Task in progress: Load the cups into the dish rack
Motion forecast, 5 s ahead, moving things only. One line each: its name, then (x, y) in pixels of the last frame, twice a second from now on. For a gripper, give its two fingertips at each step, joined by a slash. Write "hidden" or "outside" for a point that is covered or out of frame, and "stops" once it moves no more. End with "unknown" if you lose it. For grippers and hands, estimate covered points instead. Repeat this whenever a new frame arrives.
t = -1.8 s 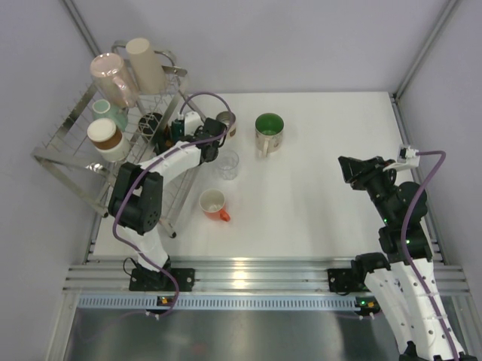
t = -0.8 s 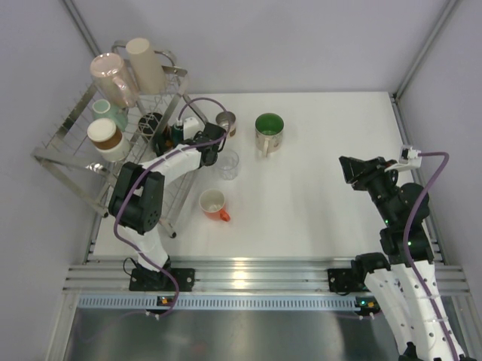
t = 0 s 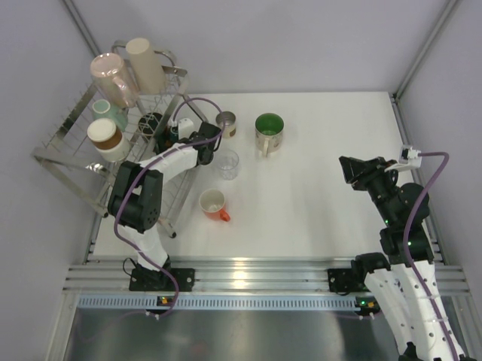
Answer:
robot's left gripper: (181, 164)/(190, 160) (179, 165)/(191, 160) (182, 165)/(193, 161) (184, 164)/(195, 160) (183, 159)/(197, 155) (184, 159)/(198, 154) (198, 157)/(213, 155) (224, 161)/(240, 162) (229, 164)/(243, 167) (231, 154)/(247, 155) (238, 157)/(253, 158)
robot's right gripper: (342, 156)/(348, 157) (341, 156)/(348, 157) (341, 156)/(347, 157) (342, 156)/(348, 157) (341, 156)/(347, 157) (339, 157)/(345, 158) (332, 158)/(338, 160) (316, 160)/(323, 162) (314, 154)/(322, 156) (284, 125)/(295, 128) (277, 128)/(284, 129)

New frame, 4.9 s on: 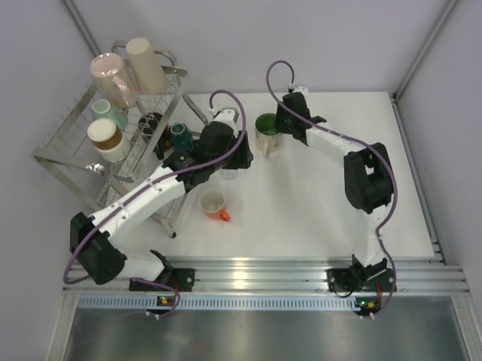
floral mug with green interior: (269, 133) (274, 138) (312, 126) (315, 125) (318, 138) (321, 157) (301, 148) (274, 145) (244, 149) (205, 154) (177, 162)
robot's left gripper: (237, 157)/(252, 157) (246, 156)/(260, 157) (279, 150)/(292, 150) (303, 160)/(314, 158) (318, 167)/(321, 167) (320, 183)/(323, 183) (303, 170)/(307, 170) (277, 167)/(281, 167) (251, 170)/(255, 168) (212, 170)/(215, 167) (193, 178)/(196, 174)
robot's right gripper: (275, 126)/(285, 127) (288, 135)/(289, 135) (326, 127)/(327, 127) (325, 124)/(325, 124) (326, 136)/(326, 137) (321, 152)/(321, 153) (327, 158)/(329, 160) (328, 165)/(332, 168) (328, 168)/(332, 170) stops

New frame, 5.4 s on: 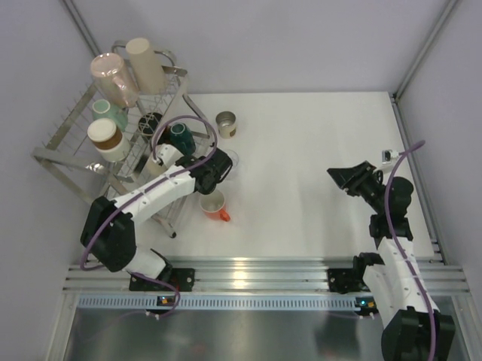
floral mug with green interior: (163, 165) (159, 165) (158, 164) (158, 163) (157, 162) (156, 162) (155, 162) (153, 161) (151, 161) stops
robot's left gripper: (182, 177)/(184, 174) (174, 178)/(177, 175) (173, 182)/(176, 178) (174, 180)/(177, 177) (170, 177)/(175, 171) (168, 176)/(176, 167) (164, 180)/(173, 172) (157, 179)/(166, 172) (155, 175)/(168, 165) (162, 174)/(171, 169) (157, 173)/(163, 169)

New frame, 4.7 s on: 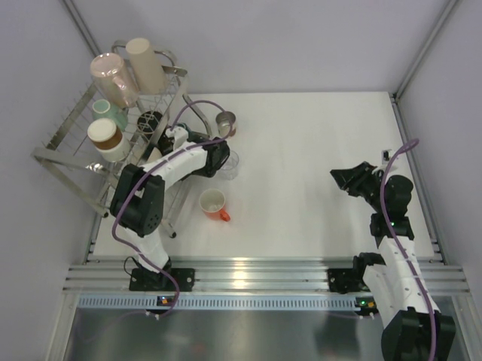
floral mug with green interior: (150, 160) (147, 160) (146, 160) (146, 160) (146, 160) (144, 160) (141, 159) (139, 158) stops
robot's left gripper: (162, 173)/(167, 170) (154, 173)/(161, 169) (152, 174)/(162, 169) (159, 170)/(170, 165) (171, 166)/(172, 165) (176, 178)/(176, 178) (168, 179)/(168, 179) (163, 174)/(163, 174) (160, 172)/(160, 172) (157, 169)/(157, 169) (154, 169)/(154, 169)

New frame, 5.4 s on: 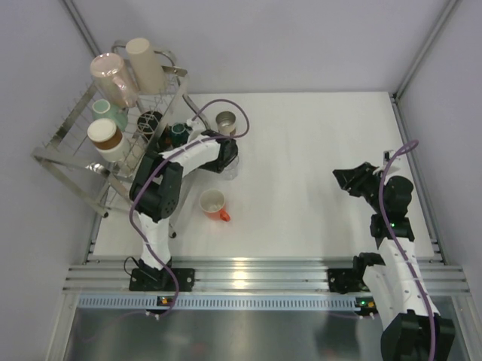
orange mug: (214, 205) (214, 205) (214, 205) (214, 205) (214, 205) (214, 205) (215, 206) (217, 207) (229, 205) (292, 171) (317, 134)
robot's left gripper: (168, 163)/(168, 163) (198, 154)/(198, 154) (244, 163)/(251, 164) (218, 178)/(232, 179) (206, 183)/(220, 183) (200, 175)/(213, 174) (200, 170)/(212, 170) (201, 170)/(213, 170) (209, 170)/(222, 171) (263, 171)/(275, 173) (298, 165)/(308, 167)
robot's right gripper: (335, 170)/(342, 172) (335, 170)/(342, 172) (336, 169)/(342, 171) (331, 173)/(338, 175) (268, 187)/(276, 184) (230, 181)/(239, 176) (216, 194)/(225, 189) (218, 195)/(222, 193) (233, 198)/(233, 198) (311, 164)/(311, 165) (334, 130)/(334, 130)

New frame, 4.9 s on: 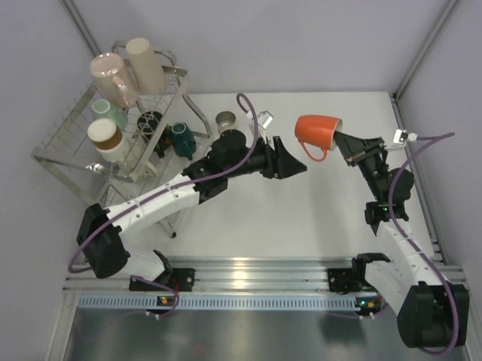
orange mug: (317, 133) (318, 138) (316, 141) (285, 147) hidden hidden hidden hidden hidden hidden hidden
robot's left gripper: (295, 166)/(306, 168) (313, 155)/(319, 157) (318, 160)/(319, 160) (287, 166)/(290, 166) (223, 180)/(227, 178) (195, 178)/(198, 176) (185, 179)/(188, 177) (183, 179)/(187, 177) (182, 178)/(185, 176) (180, 179)/(183, 178) (178, 184)/(182, 183)
robot's right gripper: (335, 131)/(335, 131) (332, 134)/(332, 134) (330, 140)/(330, 140) (321, 166)/(322, 167) (318, 175)/(320, 177) (319, 173)/(321, 174) stops

